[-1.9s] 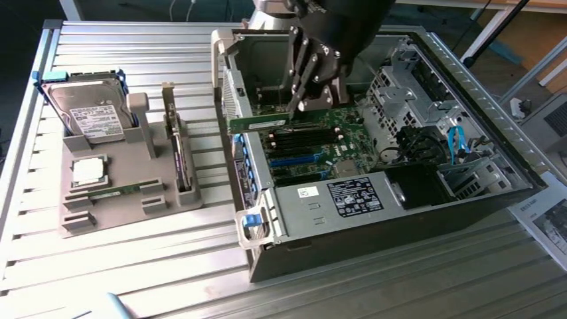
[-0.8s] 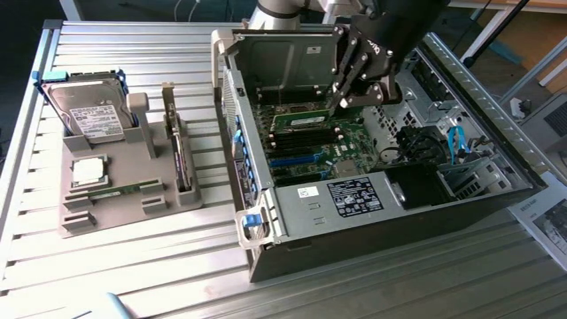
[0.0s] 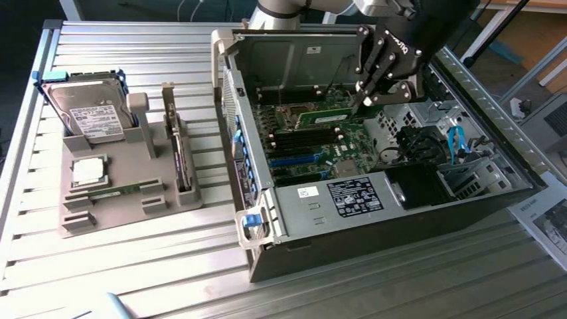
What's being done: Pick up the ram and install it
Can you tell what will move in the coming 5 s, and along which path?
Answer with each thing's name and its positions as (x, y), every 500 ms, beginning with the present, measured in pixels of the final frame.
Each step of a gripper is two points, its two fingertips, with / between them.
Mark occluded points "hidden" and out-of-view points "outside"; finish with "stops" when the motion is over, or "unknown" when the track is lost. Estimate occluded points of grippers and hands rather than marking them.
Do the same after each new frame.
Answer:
green RAM stick: (338, 114) (346, 114) (352, 113) (352, 113) (351, 111) (349, 106) (341, 94) (335, 83) (330, 74) (328, 70) (327, 68)
black robot gripper: (353, 113)/(353, 109) (362, 112)/(361, 108) (367, 112)/(366, 108) (367, 112)/(366, 108) (366, 109)/(365, 106) (363, 105)/(362, 101) (354, 93)/(354, 89) (348, 82)/(347, 79) (342, 74)/(341, 70) (339, 68)/(338, 64) (338, 66)/(337, 62)

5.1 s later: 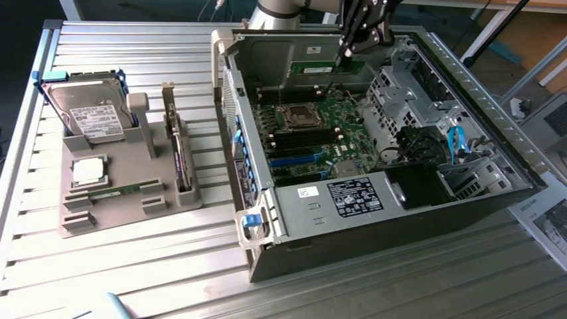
green RAM stick: (327, 67) (326, 70) (325, 72) (325, 72) (325, 73) (324, 76) (322, 81) (319, 86) (317, 91) (315, 97) (313, 101)
black robot gripper: (338, 66)/(337, 62) (336, 69)/(336, 65) (336, 71)/(335, 67) (336, 71)/(335, 67) (335, 72)/(334, 68) (334, 75)/(333, 71) (331, 80)/(330, 77) (330, 85)/(329, 82) (328, 90)/(327, 86) (325, 96)/(324, 92) (323, 100)/(323, 97)

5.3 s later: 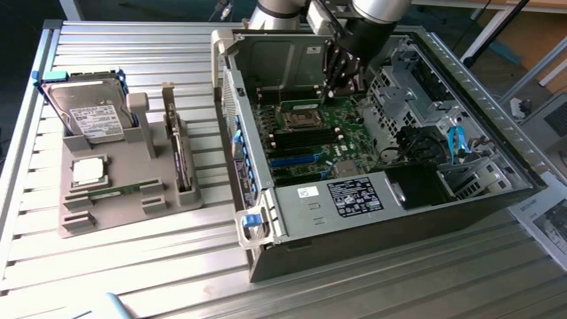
green RAM stick: (313, 104) (312, 108) (310, 113) (308, 117) (307, 122) stops
black robot gripper: (322, 103)/(322, 99) (321, 107)/(320, 104) (319, 112)/(318, 108) (317, 116)/(316, 113) (315, 121)/(315, 118) stops

